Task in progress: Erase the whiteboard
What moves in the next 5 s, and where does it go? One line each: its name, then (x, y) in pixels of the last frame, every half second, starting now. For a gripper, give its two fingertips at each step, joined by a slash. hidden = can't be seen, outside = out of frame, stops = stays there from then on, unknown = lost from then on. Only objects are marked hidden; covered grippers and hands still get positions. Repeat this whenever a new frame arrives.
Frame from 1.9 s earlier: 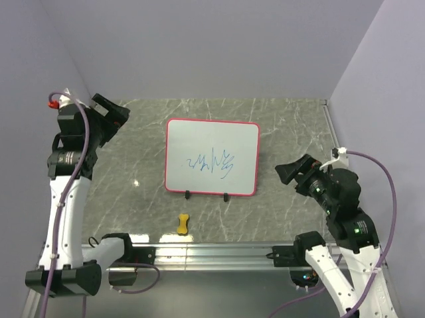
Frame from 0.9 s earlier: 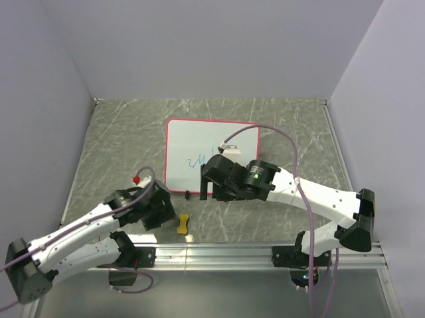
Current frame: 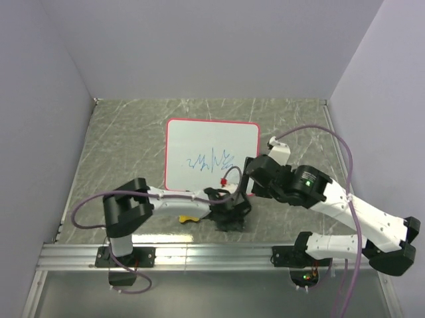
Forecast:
yellow bone-shaped eraser: (189, 217) (189, 217) (189, 217) (214, 213) (220, 211) (220, 211) (220, 211) (220, 211) (218, 213) (223, 205) (235, 187)
robot's left gripper: (228, 229)/(242, 229) (196, 207)/(214, 203) (168, 218)/(186, 213) (203, 218)/(221, 217) (189, 196)/(206, 193) (159, 191)/(179, 184) (157, 193)/(176, 185) (156, 195)/(176, 189) (150, 198)/(171, 192) (149, 172)/(173, 167) (153, 137)/(171, 135)
robot's right gripper: (240, 184)/(265, 188) (225, 180)/(249, 182) (226, 170)/(250, 174) (231, 169)/(255, 172) (234, 172)/(258, 174) (217, 198)/(237, 208) (211, 204)/(228, 215) (215, 209)/(226, 217) (216, 211)/(221, 215) (220, 204)/(226, 208) (234, 182)/(241, 185)

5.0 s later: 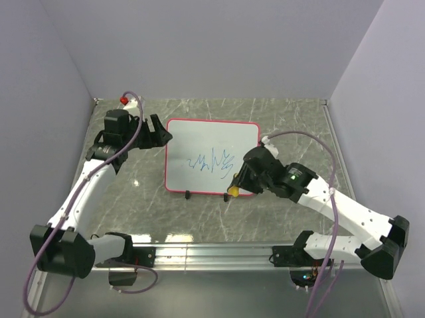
yellow bone-shaped eraser: (235, 186) (243, 168) (235, 156) (217, 155) (196, 171) (186, 175) (222, 165) (247, 164) (225, 148) (224, 138) (240, 142)
robot's left gripper: (153, 137)/(171, 135) (166, 138)/(176, 137) (172, 138)/(176, 138) (172, 147)/(174, 146) (171, 149)/(174, 149) (170, 150)/(173, 150) (170, 153)/(173, 152) (171, 156)/(173, 155) stops
robot's right gripper: (234, 182)/(241, 184) (243, 163)/(250, 165) (235, 154)/(241, 155) (213, 151)/(219, 152) (191, 173)/(197, 172) (184, 174)/(190, 173) (218, 162)/(224, 164) (247, 162)/(253, 165) (226, 144)/(231, 147) (213, 135)/(218, 138) (248, 142)/(253, 146)

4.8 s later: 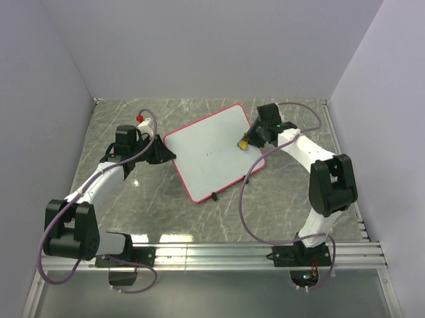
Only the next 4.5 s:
yellow bone-shaped eraser: (246, 140) (229, 144) (217, 149) (222, 153) (208, 157) (212, 149) (253, 180) (270, 197) stops
robot's left gripper: (173, 156)/(175, 156) (173, 157)/(176, 157) (173, 157)/(175, 157) (173, 159)/(176, 159) (174, 159)/(176, 159) (175, 160)/(178, 160) (166, 163)/(183, 164) (156, 142)/(177, 143) (144, 148)/(166, 145) (132, 160)/(155, 154)
robot's right gripper: (244, 139)/(248, 142) (231, 143)/(236, 146) (199, 147)/(205, 150) (228, 151)/(233, 154) (211, 155)/(216, 158) (209, 148)/(215, 150) (270, 168)/(275, 172) (265, 192)/(279, 201) (266, 172)/(285, 184) (276, 151)/(294, 161)

